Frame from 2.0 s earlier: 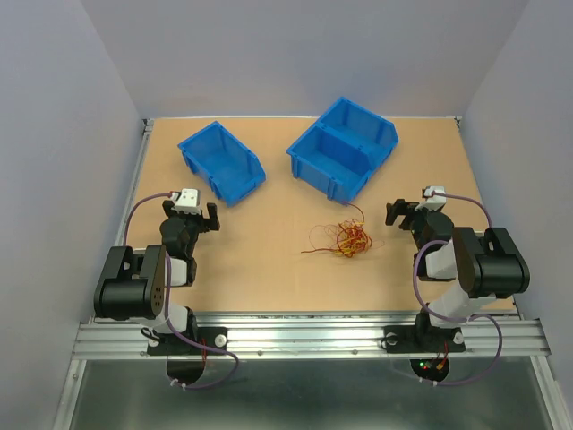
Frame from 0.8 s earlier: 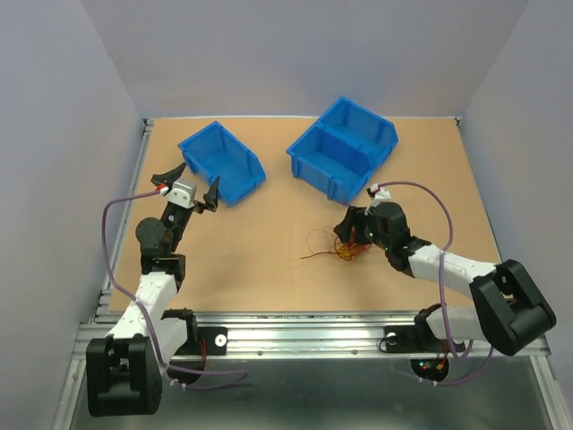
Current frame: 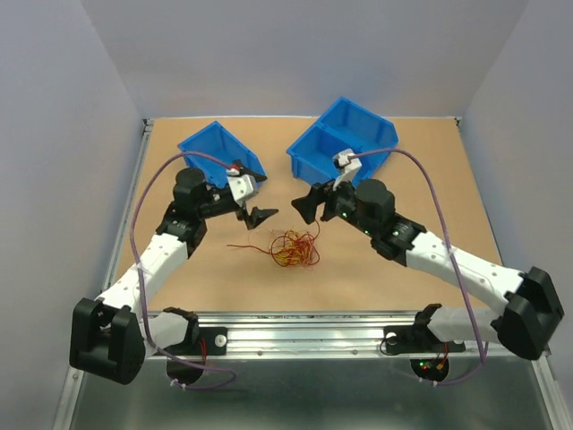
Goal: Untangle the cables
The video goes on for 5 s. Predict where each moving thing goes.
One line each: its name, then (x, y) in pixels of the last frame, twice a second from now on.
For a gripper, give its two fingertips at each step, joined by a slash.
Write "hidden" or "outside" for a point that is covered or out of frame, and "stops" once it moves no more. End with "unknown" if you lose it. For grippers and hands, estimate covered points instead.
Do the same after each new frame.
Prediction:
tangle of thin yellow and red wires: (294, 248) (294, 248) (292, 249) (298, 216) (331, 231) (320, 233) (319, 236) (315, 238) (299, 240) stops
thick red cable: (283, 248) (283, 248) (281, 243) (278, 212) (296, 238) (293, 250) (293, 250) (290, 245) (278, 205) (266, 120) (222, 59)
thick red cable: (301, 245) (301, 243) (298, 244) (304, 214) (329, 226) (321, 228) (317, 229) (310, 233) (293, 236) (298, 239) (299, 238)
robot's left gripper: (266, 178)/(277, 208) (287, 214)/(293, 242) (289, 231)/(289, 233) (254, 196)/(254, 196) (248, 187)/(248, 187) (266, 209)/(266, 209) (265, 207)/(265, 207) (265, 205)/(265, 205) (254, 120)/(254, 120) (229, 34)/(229, 34) outside
robot's right gripper: (292, 202)/(313, 191) (319, 246)/(335, 237) (303, 257)/(313, 249) (333, 223)/(333, 223) (369, 221)/(385, 222) (314, 252)/(332, 241) (306, 223)/(325, 212) (287, 225)/(302, 208) (288, 222)/(296, 214) (299, 229)/(308, 221) (303, 231)/(314, 221)

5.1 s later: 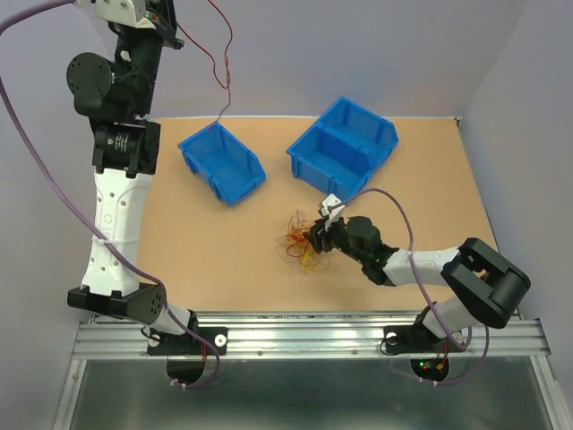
thick red cable: (213, 47) (210, 92) (213, 123) (215, 147) (220, 156) (223, 162) (222, 166) (220, 168) (221, 165) (226, 168) (227, 168)
robot's left gripper: outside outside (180, 68)/(180, 68) (192, 112)/(192, 112) (213, 142)/(213, 142) (213, 156)/(213, 156) (200, 165)/(200, 165) (196, 154)/(196, 154) (198, 147)/(198, 147) (214, 165)/(214, 165) (213, 171)/(213, 171)

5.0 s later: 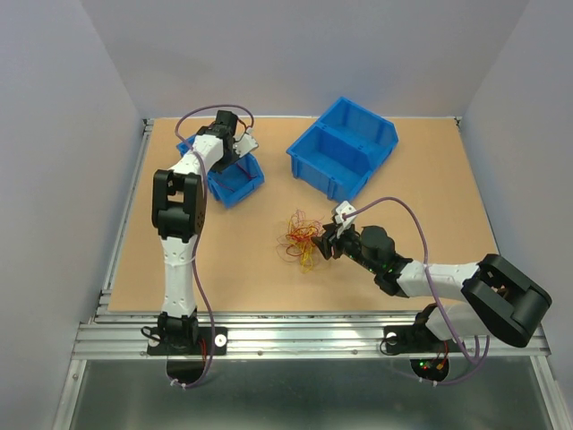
thick red cable: (302, 236) (302, 236) (302, 236) (302, 236) (302, 236) (302, 236) (304, 236) (307, 236) (308, 238) (312, 243) (312, 242)
robot's left gripper: (213, 171)/(213, 171) (212, 145)/(221, 155) (207, 121)/(227, 138) (215, 98)/(235, 112) (218, 126)/(223, 129) (223, 158)/(223, 159) (219, 146)/(236, 158) (219, 156)/(245, 173) (274, 179)/(290, 209) (308, 193)/(319, 221) (305, 185)/(320, 210)
robot's right gripper: (311, 236)/(322, 226) (311, 236)/(322, 226) (311, 236)/(322, 226) (311, 237)/(321, 226) (311, 237)/(321, 226) (310, 238)/(320, 228) (316, 230)/(330, 222) (332, 222)/(348, 217) (332, 224)/(347, 219) (324, 217)/(337, 209) (334, 229)/(347, 224)

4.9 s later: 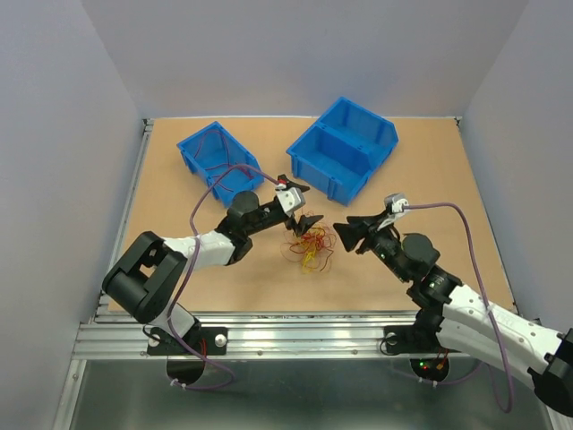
robot's left gripper: (309, 188)/(323, 214) (286, 175)/(305, 198) (278, 170)/(298, 192) (278, 171)/(298, 194) (279, 172)/(298, 195) (298, 199)/(306, 228) (334, 236)/(334, 253) (328, 263)/(329, 278) (322, 273)/(322, 276) (320, 263)/(320, 263) (321, 255)/(323, 267)
robot's right gripper: (334, 222)/(346, 217) (329, 255)/(346, 250) (326, 252)/(340, 246) (319, 257)/(334, 249) (327, 248)/(327, 248) (326, 243)/(341, 237) (376, 219)/(393, 222) (385, 221)/(401, 226) stops

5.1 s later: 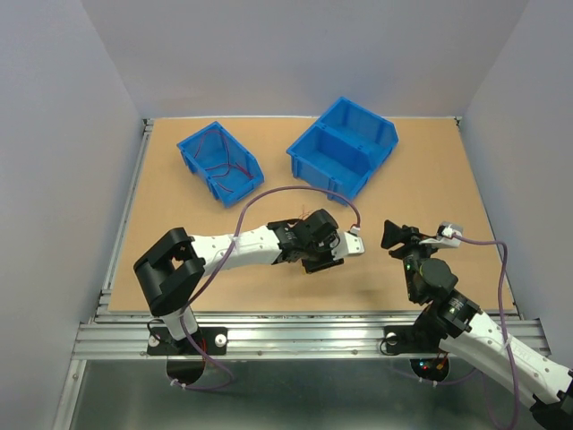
tangle of thin yellow and red wires: (311, 245) (312, 245) (321, 260) (321, 236) (294, 173) (287, 201) (311, 231) (310, 213) (305, 222) (305, 228) (302, 229)
thick red cable: hidden hidden (329, 255) (318, 222) (293, 161) (287, 192) (300, 218) (299, 208) (292, 215) (289, 212) (271, 183)
robot's left gripper: (321, 257)/(323, 268) (315, 268)/(315, 268) (330, 247)/(330, 247) (329, 163)/(329, 163) (264, 74)/(264, 74) (292, 121)/(292, 121) (305, 141)/(305, 141) (302, 143)/(302, 143) (298, 142)/(298, 142) (299, 144)/(299, 144) (258, 44)/(258, 44)
robot's right gripper: (387, 220)/(403, 225) (387, 220)/(402, 225) (351, 229)/(367, 225) (309, 250)/(320, 238) (307, 244)/(319, 230) (304, 223)/(320, 198) (285, 176)/(305, 152) (295, 161)/(316, 142) (302, 188)/(320, 166) (286, 160)/(299, 147) (279, 195)/(284, 189)

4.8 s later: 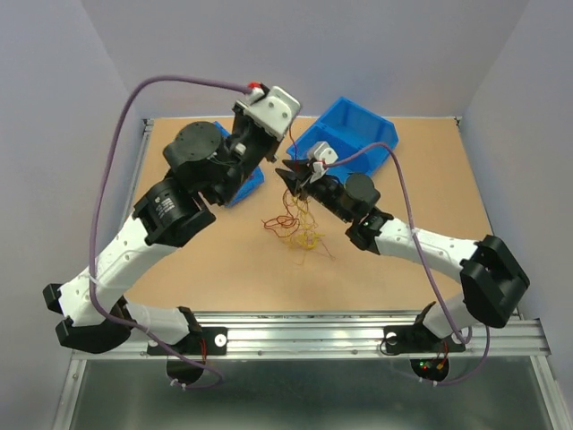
tangle of thin yellow and red wires: (303, 226) (300, 235) (306, 244) (304, 246) (306, 250) (307, 253) (312, 256) stops
thick red cable: (286, 202) (240, 145) (258, 148) (278, 176) (282, 176) (278, 167) (290, 159) (307, 182) (306, 163) (313, 167) (309, 172)
robot's left gripper: (284, 103)/(284, 103) outside outside (237, 88)/(237, 88) (245, 96)/(245, 96) (222, 83)/(222, 83) (217, 76)/(217, 76) (253, 159)/(253, 159) (269, 188)/(269, 188) (253, 175)/(272, 197) (265, 141)/(284, 175)
robot's right gripper: (277, 167)/(283, 161) (290, 240)/(293, 236) (307, 255)/(316, 246) (306, 243)/(321, 225) (272, 213)/(287, 190) (270, 202)/(270, 202) (290, 217)/(290, 217) (291, 137)/(291, 137) (289, 75)/(289, 75) (286, 80)/(286, 80) (273, 90)/(273, 90)

